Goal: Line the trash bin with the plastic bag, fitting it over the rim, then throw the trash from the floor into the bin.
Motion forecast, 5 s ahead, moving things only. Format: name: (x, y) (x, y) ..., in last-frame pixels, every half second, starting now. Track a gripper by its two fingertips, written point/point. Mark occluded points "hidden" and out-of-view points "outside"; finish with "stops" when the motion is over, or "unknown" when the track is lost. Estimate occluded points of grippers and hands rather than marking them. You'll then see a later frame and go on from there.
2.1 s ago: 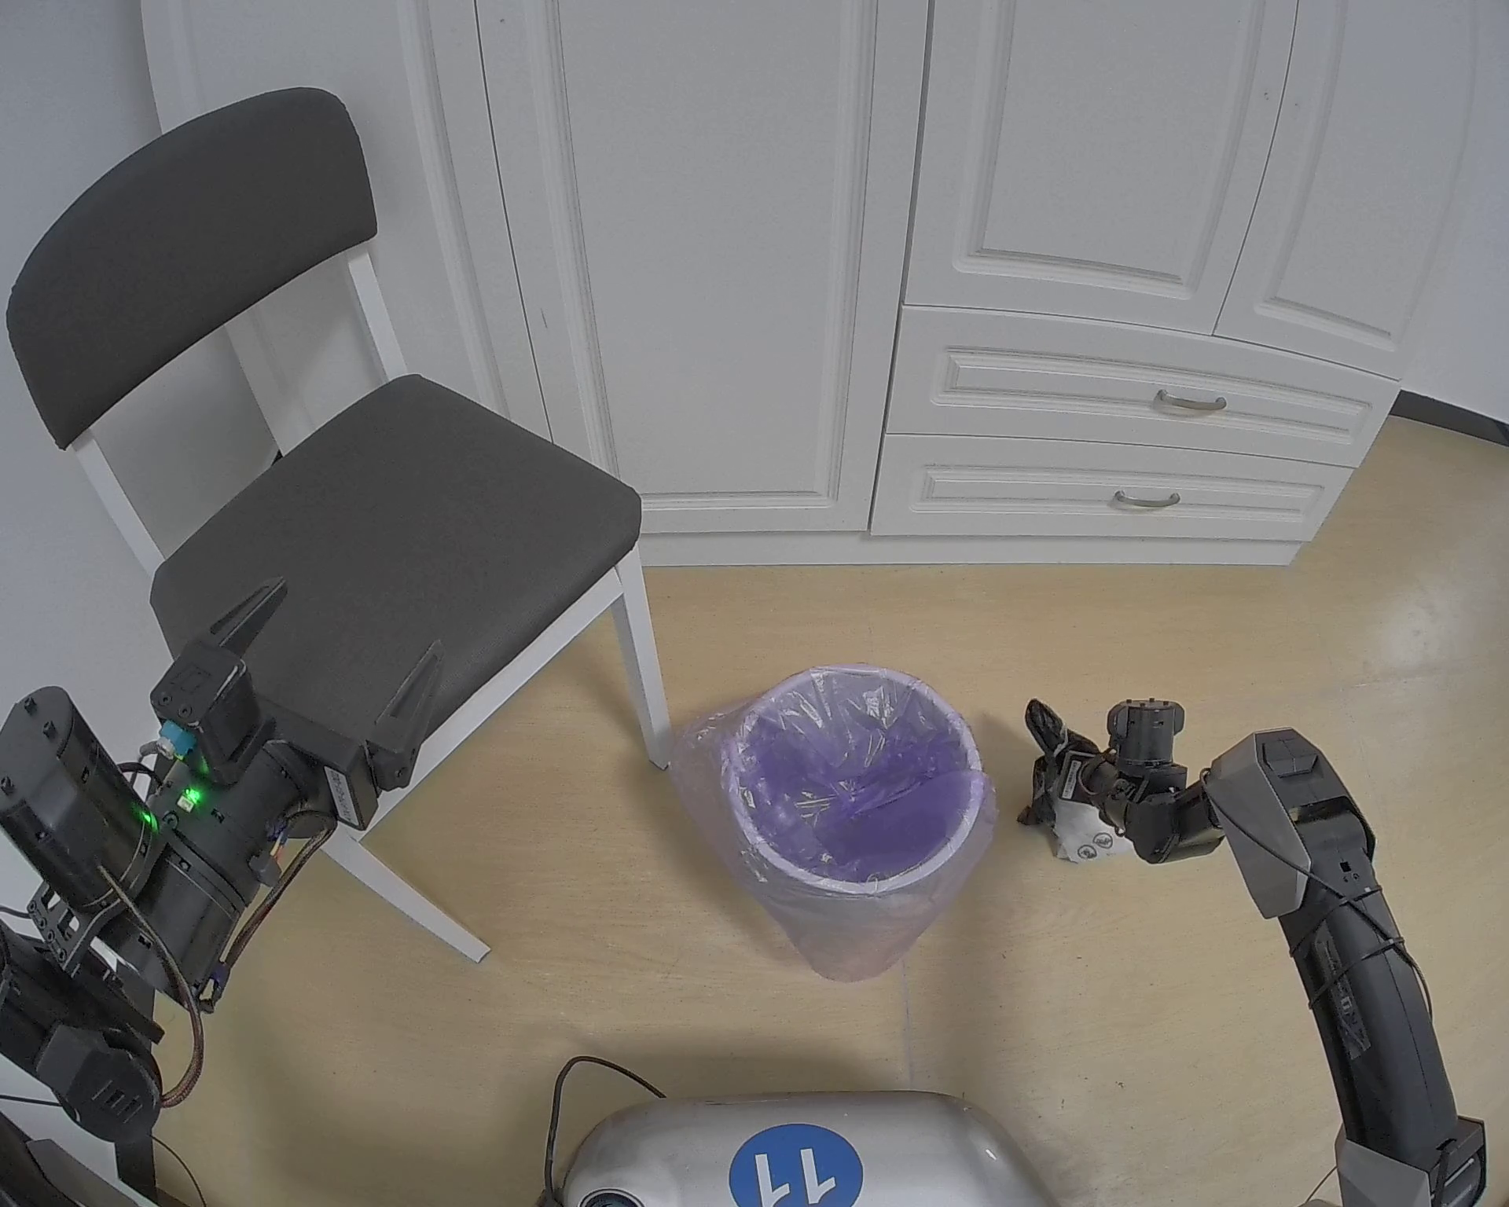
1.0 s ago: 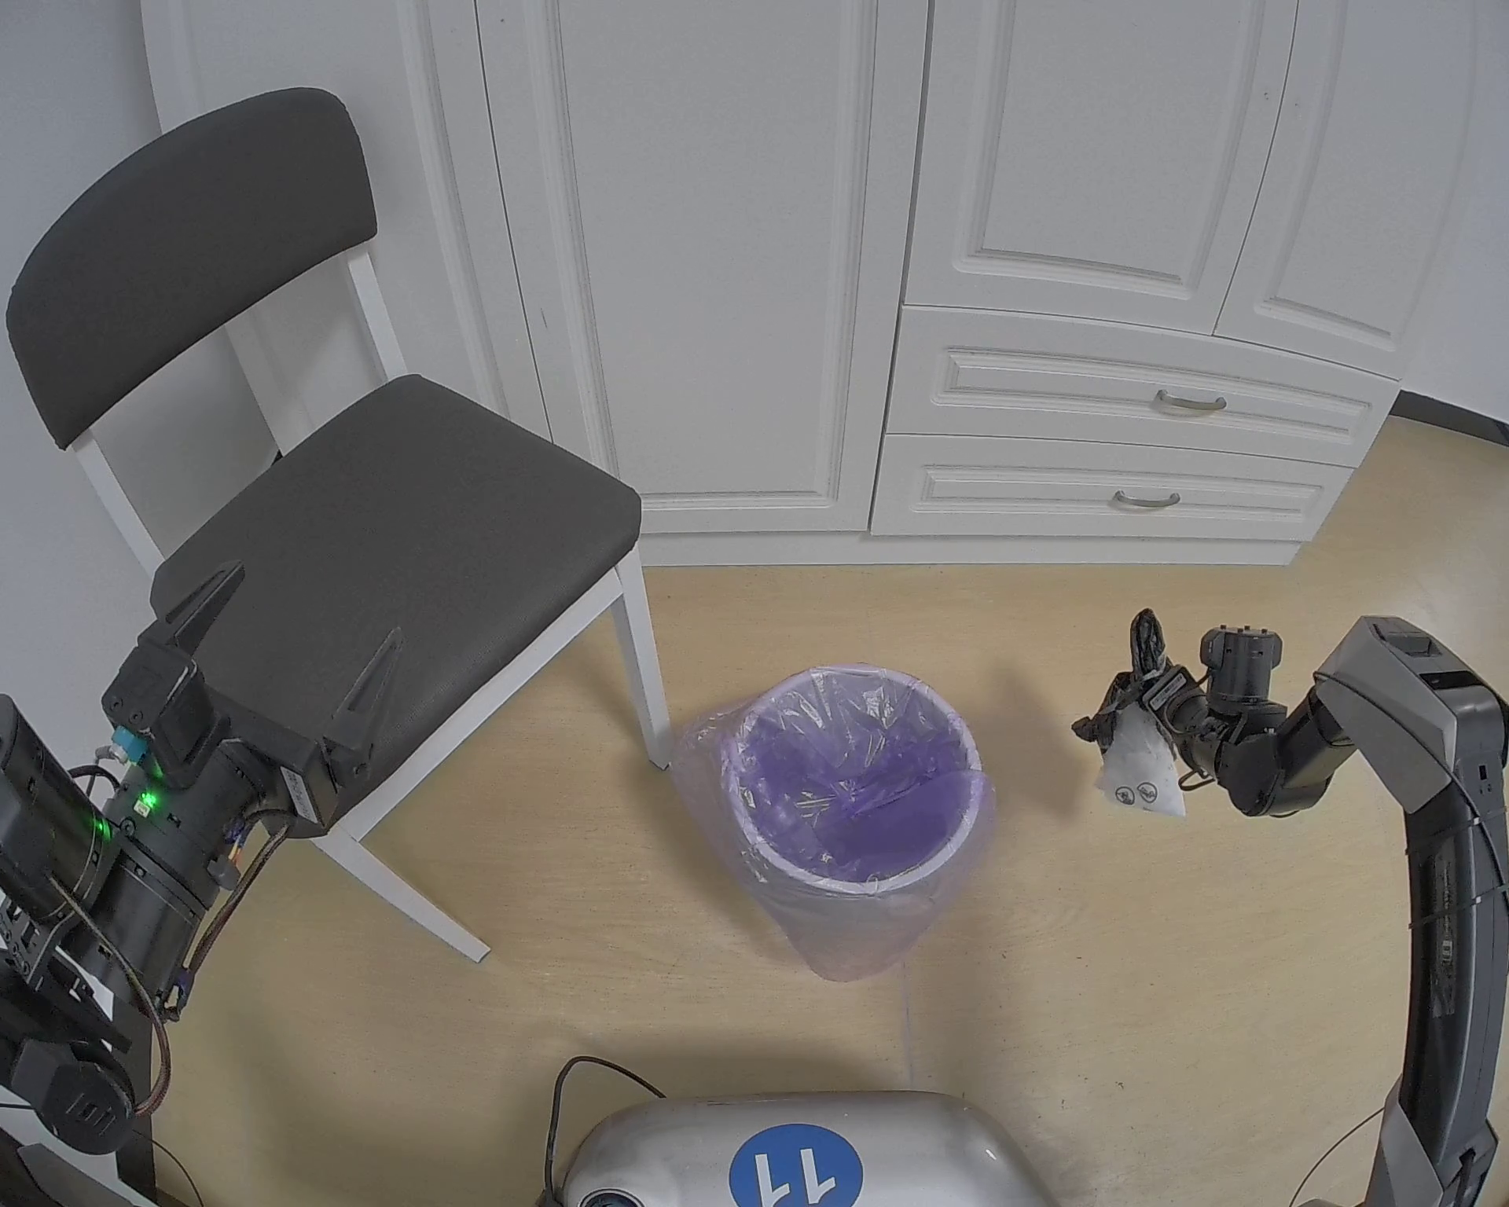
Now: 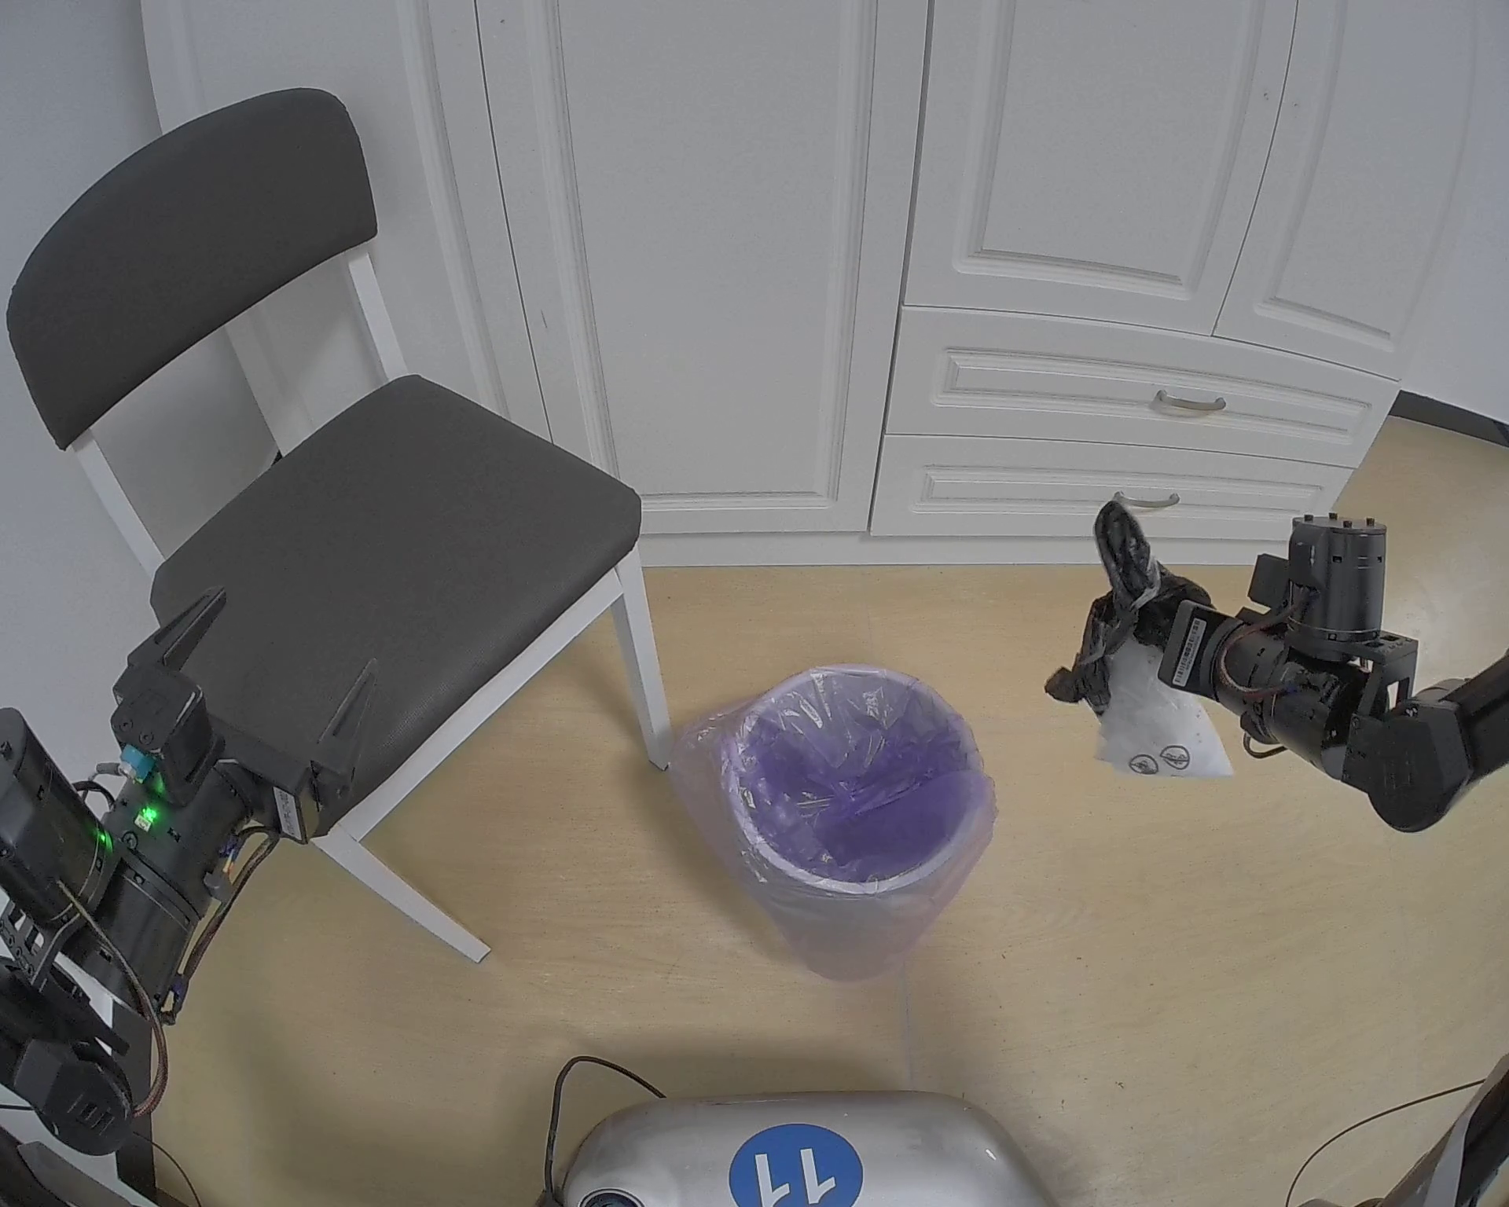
black and white plastic trash: (1144, 646) (1195, 674) (1221, 690) (1208, 689) (1173, 684) (1047, 660) (921, 636) (875, 679) (853, 723) (839, 766) (830, 757)
robot's left gripper: (227, 605)/(373, 676) (219, 545)/(356, 649) (168, 537)/(294, 642) (140, 548)/(269, 654) (137, 563)/(275, 635) (141, 520)/(280, 571) (185, 560)/(318, 618) stops
robot's right gripper: (1174, 632)/(1179, 633) (1191, 634)/(1195, 635) (1291, 668)/(1296, 670) (1312, 641)/(1316, 643) (1208, 673)/(1213, 674) (1053, 604)/(1058, 606) (940, 627)/(945, 629) (904, 664)/(908, 666) (878, 708)/(882, 710) (874, 758)/(879, 760) (863, 749)/(867, 751)

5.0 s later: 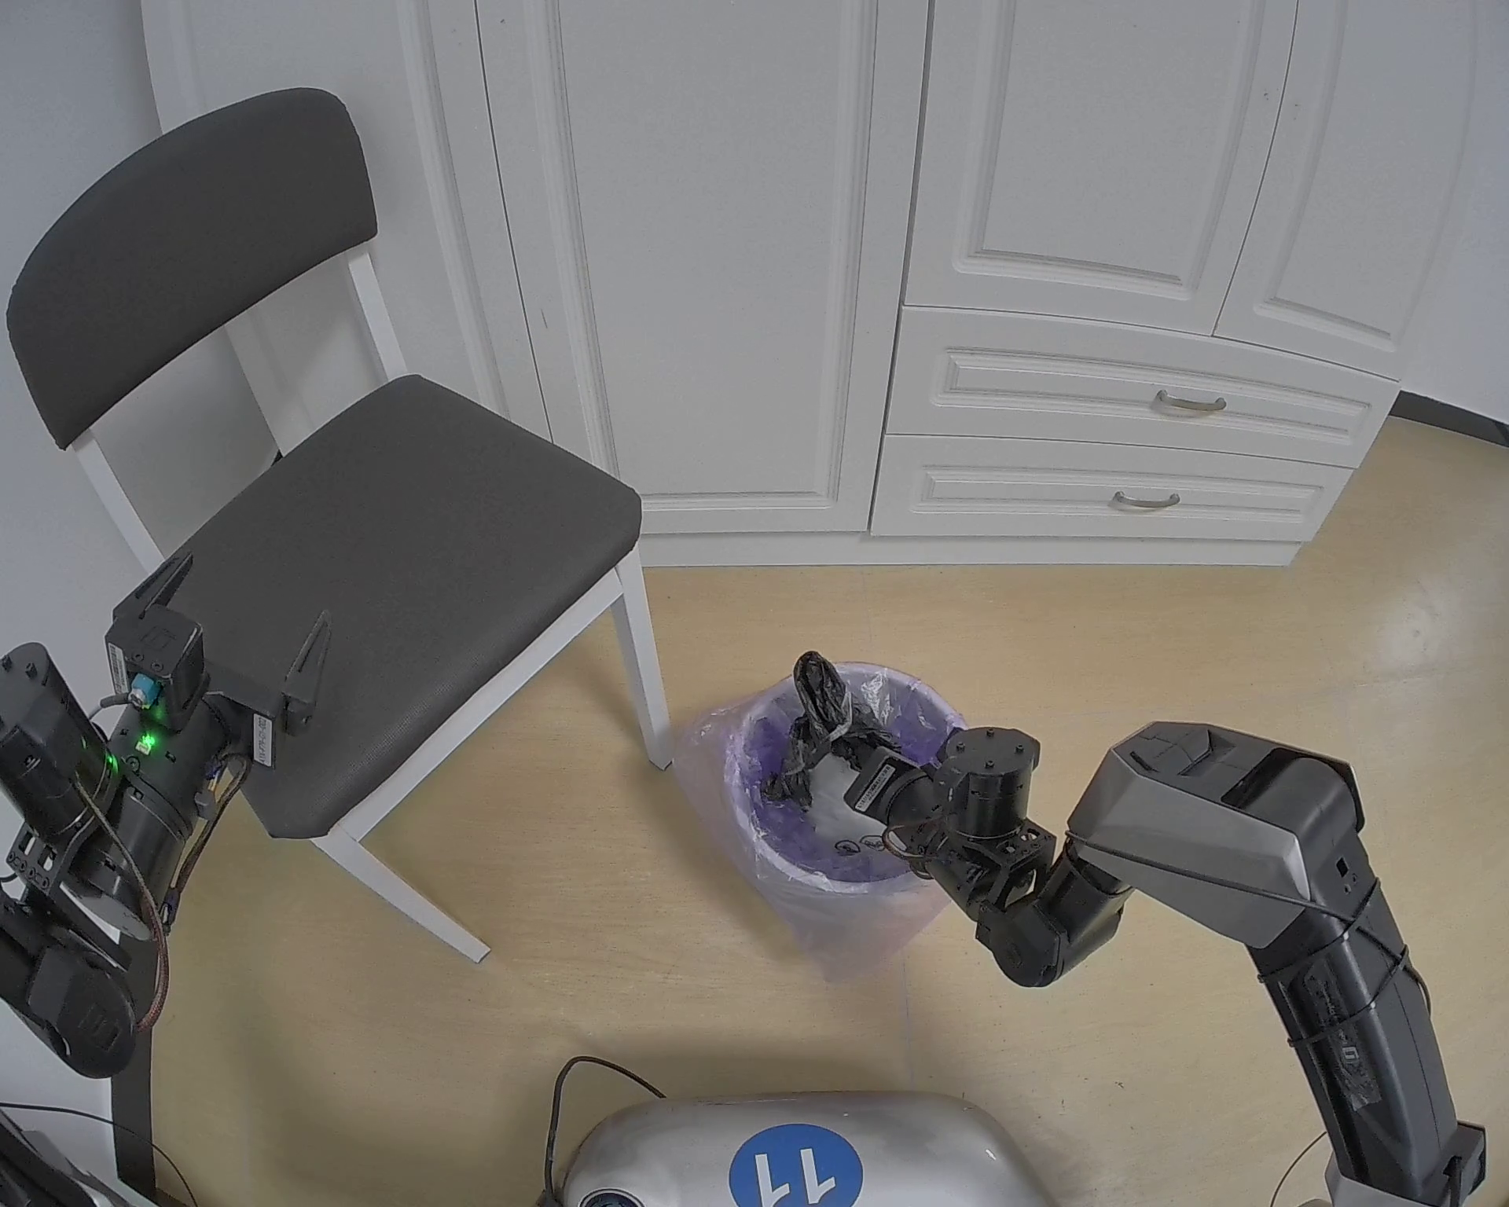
black and white plastic trash: (830, 757) (838, 745) (839, 765) (838, 777) (842, 811) stops
robot's left gripper: (194, 568)/(325, 626) (200, 571)/(331, 630) (200, 573)/(331, 633) (202, 575)/(333, 635) (201, 574)/(332, 634) (214, 581)/(346, 643) (515, 662)/(657, 745) (656, 734)/(768, 787) (634, 726)/(734, 756) (618, 752)/(709, 775) (603, 786)/(688, 806)
robot's right gripper: (863, 749)/(867, 751) (867, 739)/(870, 740) (870, 759)/(873, 760) (867, 766)/(871, 767) (829, 756)/(905, 785) (826, 754)/(903, 782) (851, 721)/(932, 745) (944, 633)/(1030, 665) (993, 596)/(1080, 630) (998, 602)/(1085, 636) (992, 630)/(1077, 659)

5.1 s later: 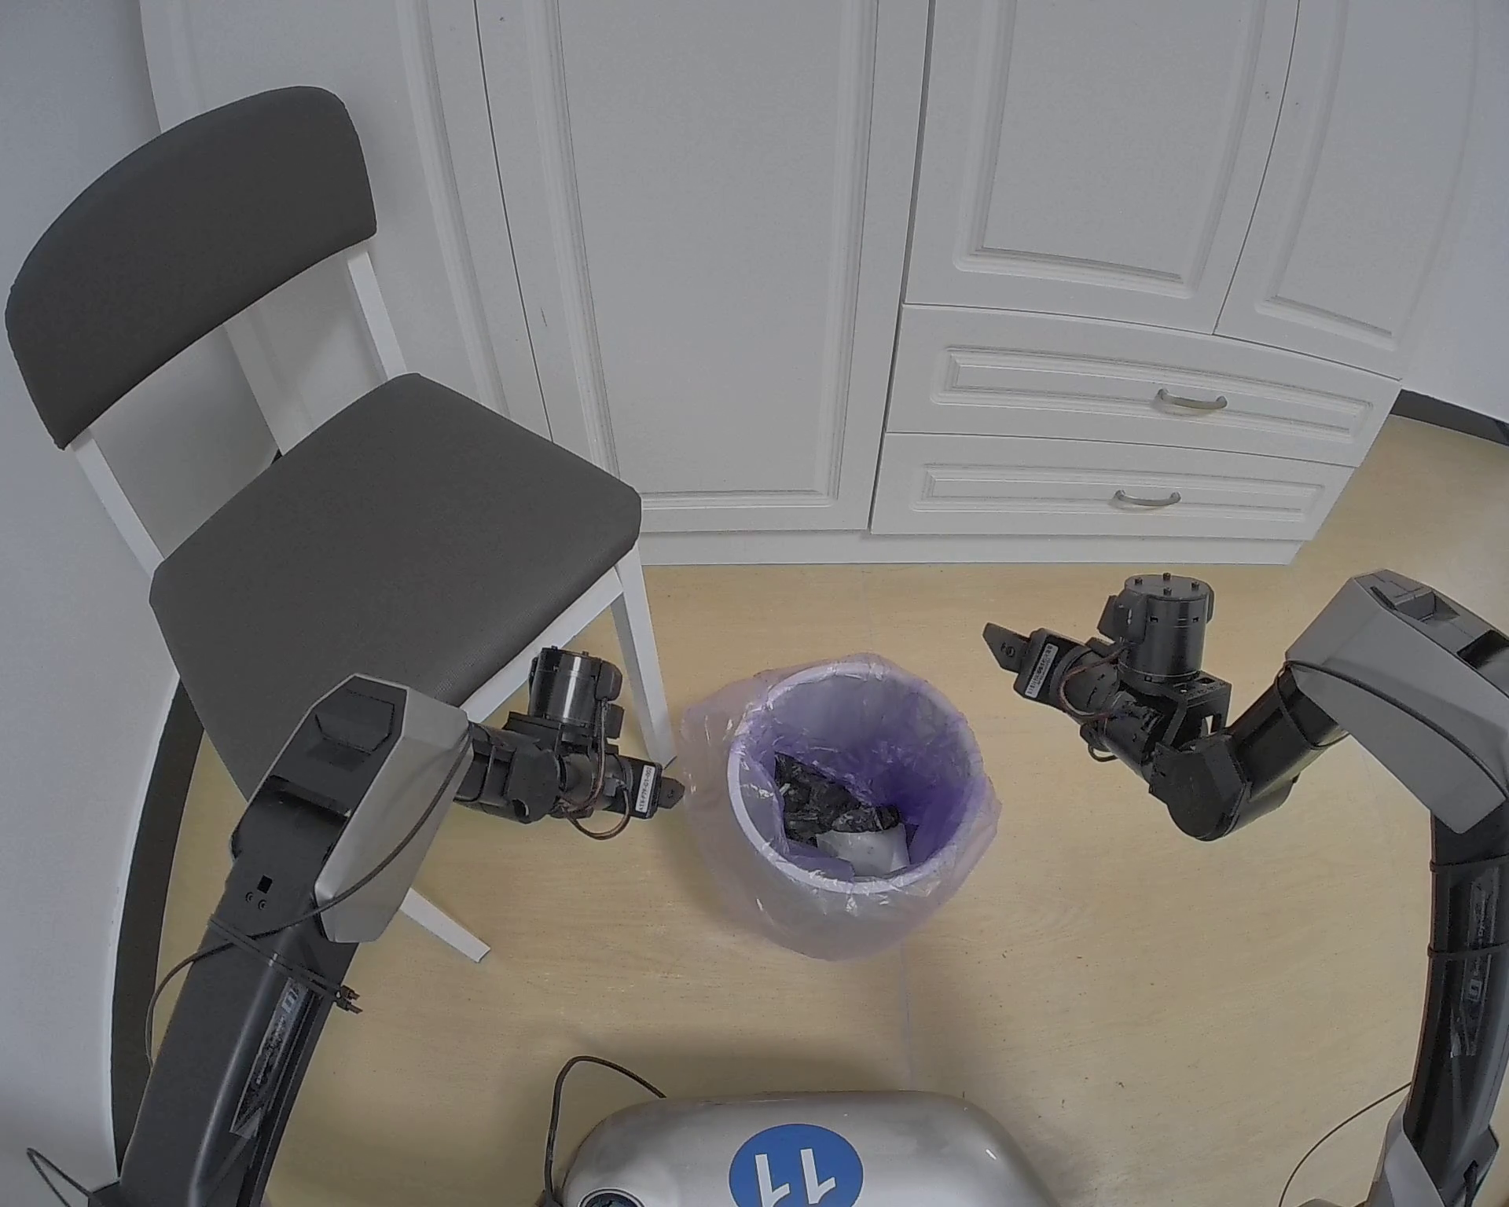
robot's left gripper: (594, 775)/(680, 795) (602, 784)/(704, 819) (589, 690)/(720, 729) (302, 510)/(445, 504) outside outside stops
robot's right gripper: (992, 632)/(1078, 661) (1011, 659)/(1102, 677) (1068, 680)/(1163, 697) (1207, 671)/(1305, 685) outside outside outside stops

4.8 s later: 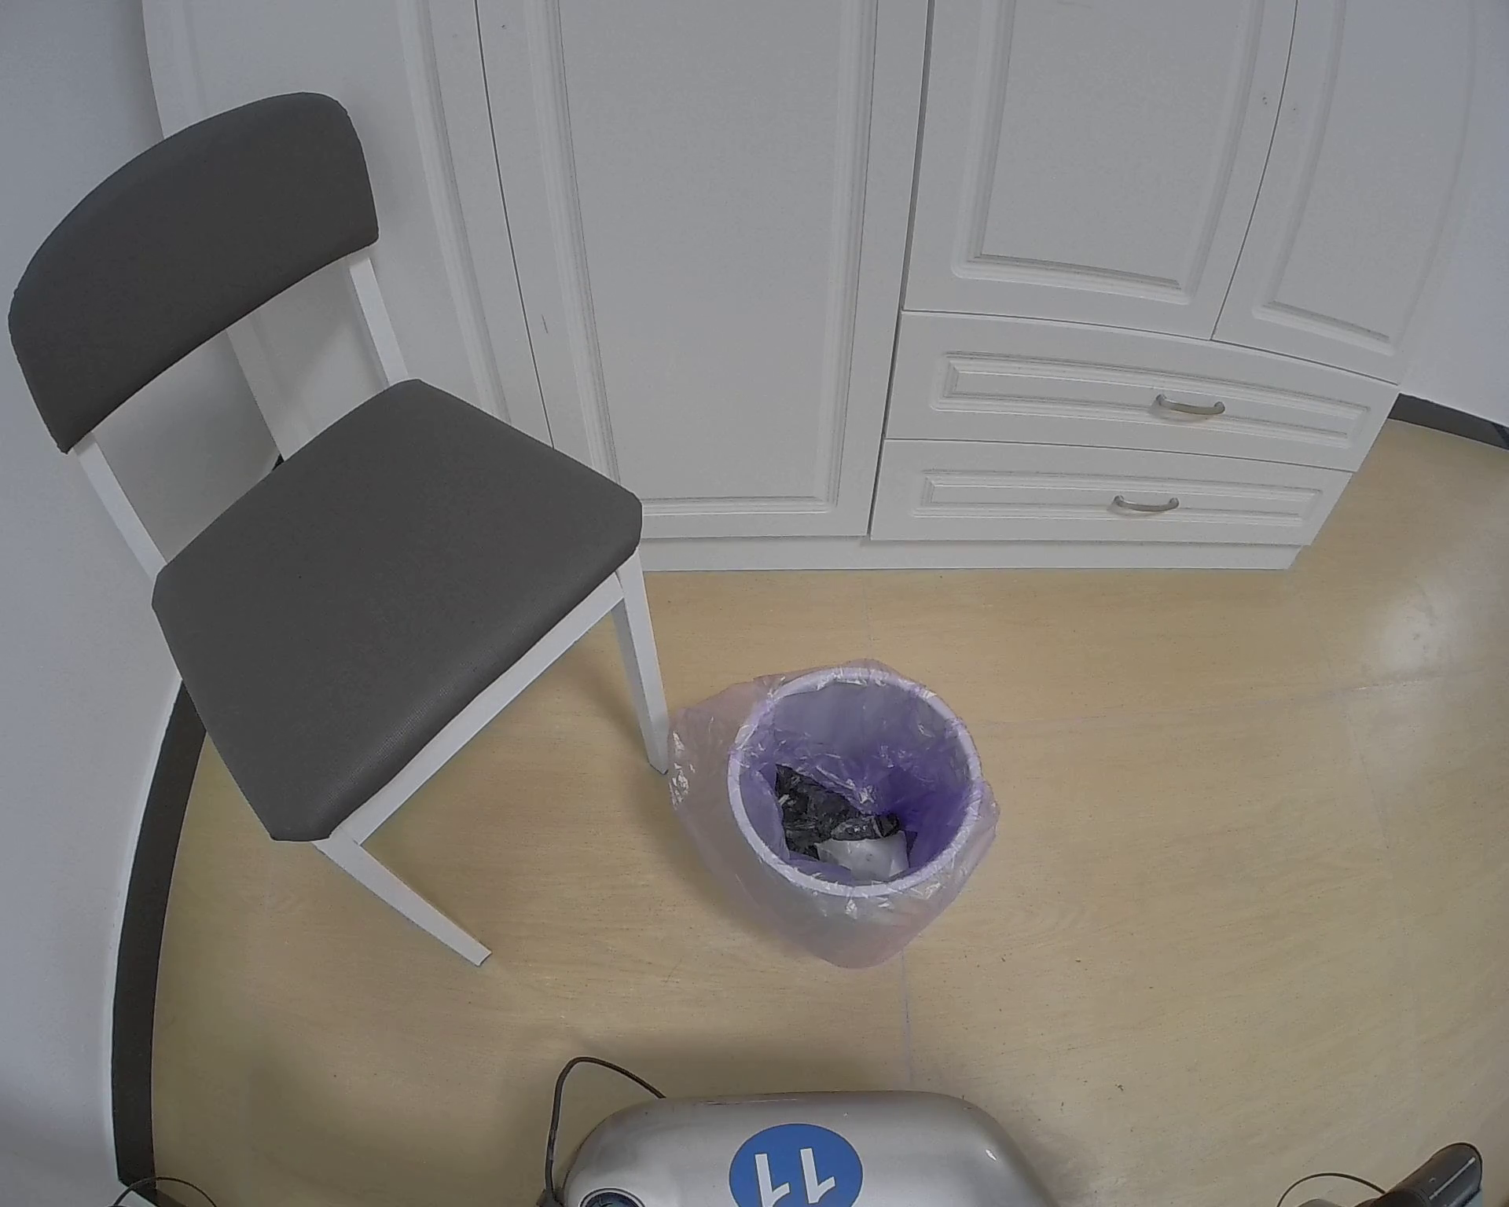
robot's left gripper: outside outside (19, 986)/(126, 1029) (45, 997)/(157, 1054) (74, 1022)/(186, 1080) (68, 1016)/(179, 1073) stops
robot's right gripper: outside outside outside outside outside (1505, 927)/outside (1439, 990)/outside (1429, 1000)/(1507, 957) (1395, 1037)/(1479, 981) (1405, 1026)/(1485, 975) (1406, 1025)/(1486, 975)

